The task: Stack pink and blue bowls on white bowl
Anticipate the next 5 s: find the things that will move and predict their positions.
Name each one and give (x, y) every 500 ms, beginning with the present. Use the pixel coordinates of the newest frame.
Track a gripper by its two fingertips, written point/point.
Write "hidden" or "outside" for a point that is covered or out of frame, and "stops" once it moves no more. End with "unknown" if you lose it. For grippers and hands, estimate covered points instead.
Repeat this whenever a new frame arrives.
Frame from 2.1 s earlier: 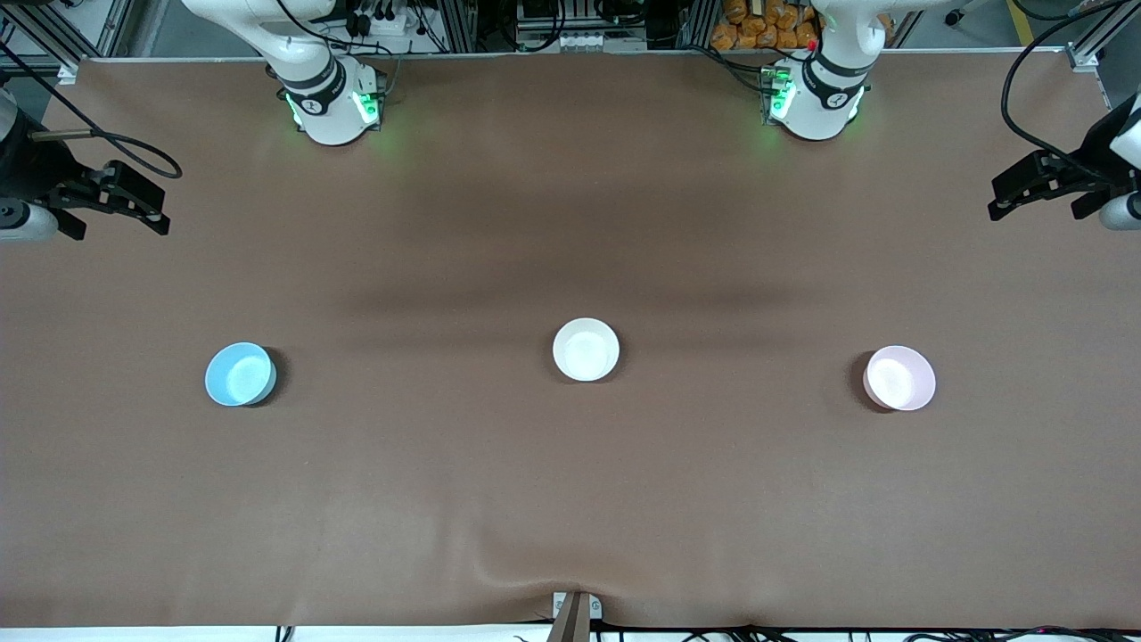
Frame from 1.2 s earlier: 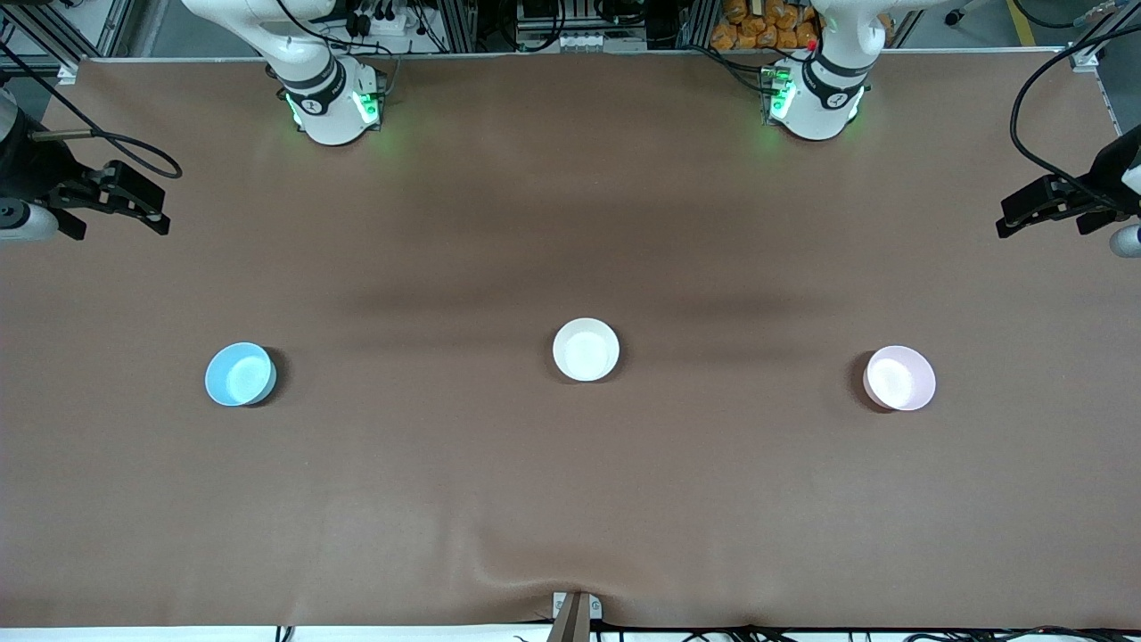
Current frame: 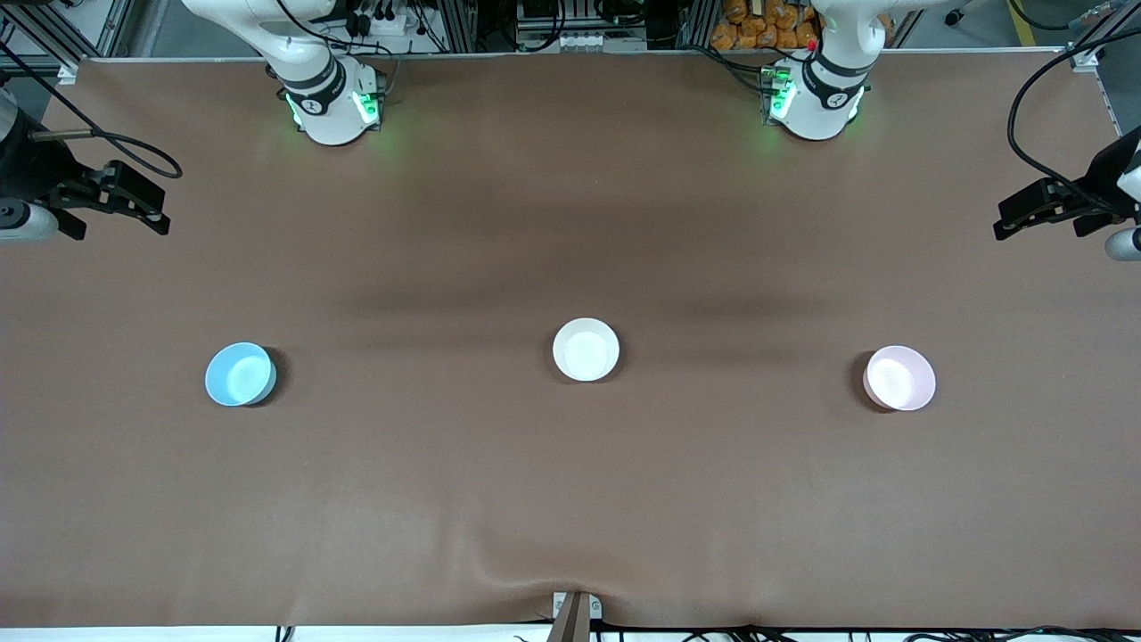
pink bowl: (899, 378) (899, 378) (899, 378) (899, 378) (899, 378) (899, 378) (879, 381) (846, 385) (762, 380) (642, 376) (597, 358)
robot's left gripper: (999, 235)/(1072, 231) (974, 284)/(1042, 280) (929, 368)/(981, 361) (914, 381)/(960, 373) (910, 381)/(955, 374) (918, 380)/(934, 378) (926, 384)/(927, 384) (874, 389)/(876, 389) (793, 388)/(794, 388) (673, 376)/(675, 376) (625, 354)/(627, 354)

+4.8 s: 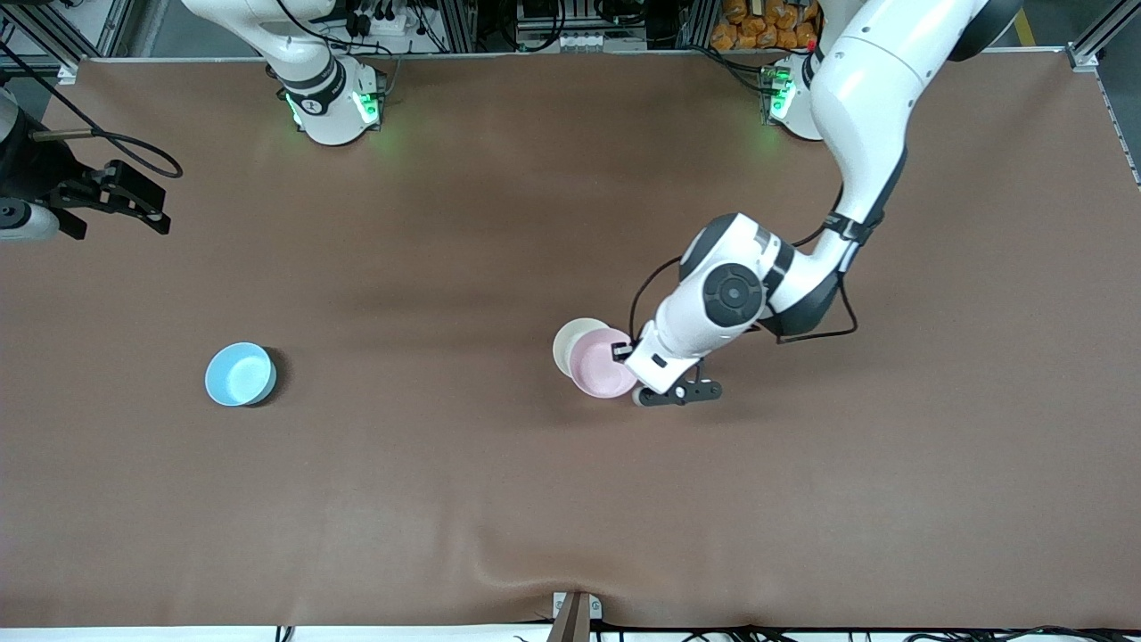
pink bowl: (603, 362) (585, 350) stops
robot's left gripper: (633, 360)/(635, 360) (616, 346)/(617, 346) (612, 341)/(613, 341) (606, 338)/(616, 337) (655, 353)/(699, 340) (791, 343)/(843, 314) (894, 306)/(951, 276) (926, 279)/(989, 255) (915, 266)/(983, 250) (922, 250)/(992, 233) (976, 251)/(1043, 228)
robot's right gripper: (88, 232)/(165, 227) (88, 232)/(165, 227) (88, 232)/(165, 227) (88, 232)/(165, 227) (90, 235)/(166, 230) (79, 278)/(149, 279) (97, 343)/(158, 340) (149, 368)/(195, 366) (175, 377)/(209, 373) (189, 383)/(220, 379) (200, 381)/(212, 379)

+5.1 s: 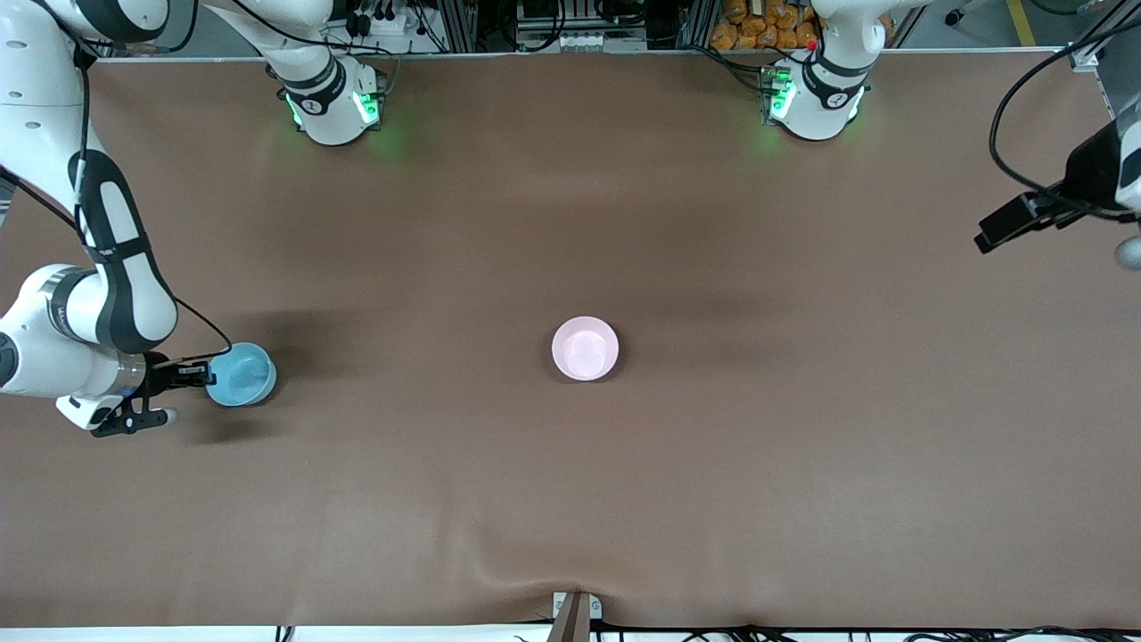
blue bowl: (241, 374) (271, 370) (301, 366) (361, 362) (472, 356) (564, 348) (585, 344) stops
robot's left gripper: (982, 247)/(1050, 223) (1023, 237)/(1089, 209) (1014, 235)/(1084, 215) (1014, 224)/(1087, 206) (1007, 222)/(1080, 205) (999, 227)/(1072, 212) (992, 234)/(1064, 219) (983, 234)/(1054, 219) (981, 226)/(1053, 211) (973, 226)/(1045, 212) (970, 227)/(1042, 213)
robot's right gripper: (200, 381)/(211, 379) (206, 379)/(207, 379) (220, 367)/(221, 366) (341, 354)/(342, 355) (454, 343)/(454, 344) (541, 325)/(542, 326) (563, 322)/(564, 323) (563, 323)/(564, 324) (562, 324)/(563, 325) (549, 318)/(569, 335) (501, 324)/(540, 356)

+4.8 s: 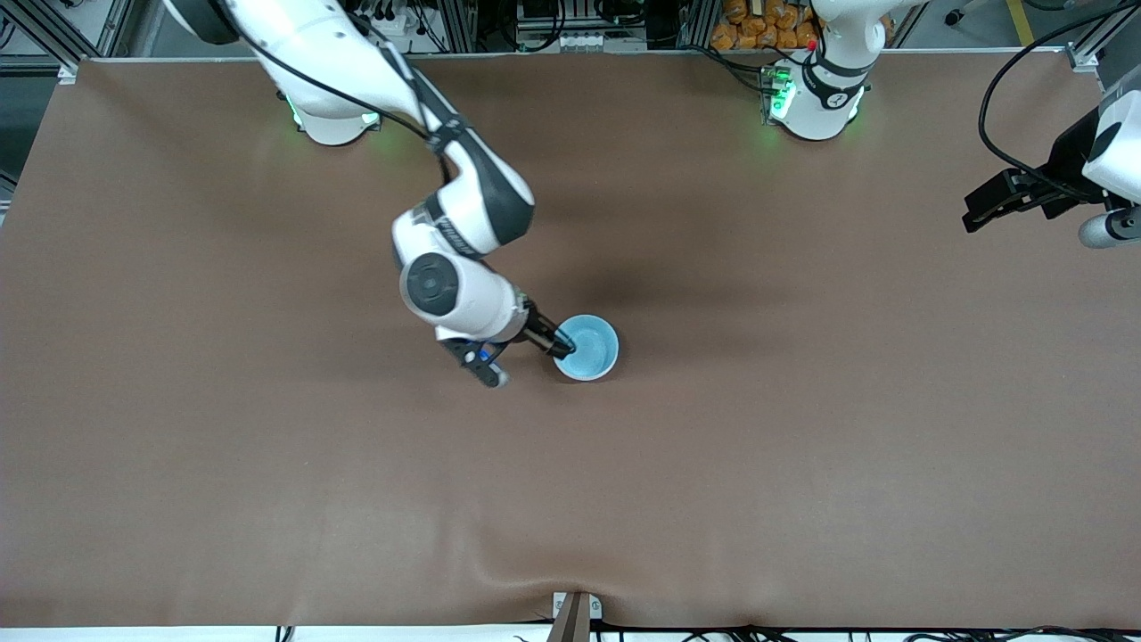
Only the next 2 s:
robot's left gripper: (969, 226)/(1041, 213) (972, 228)/(1044, 214) (976, 232)/(1048, 219) (982, 238)/(1054, 224) (967, 249)/(1038, 238)
robot's right gripper: (525, 315)/(562, 345) (430, 346)/(474, 376) (238, 335)/(298, 352) (119, 248)/(192, 258) (128, 201)/(199, 211)

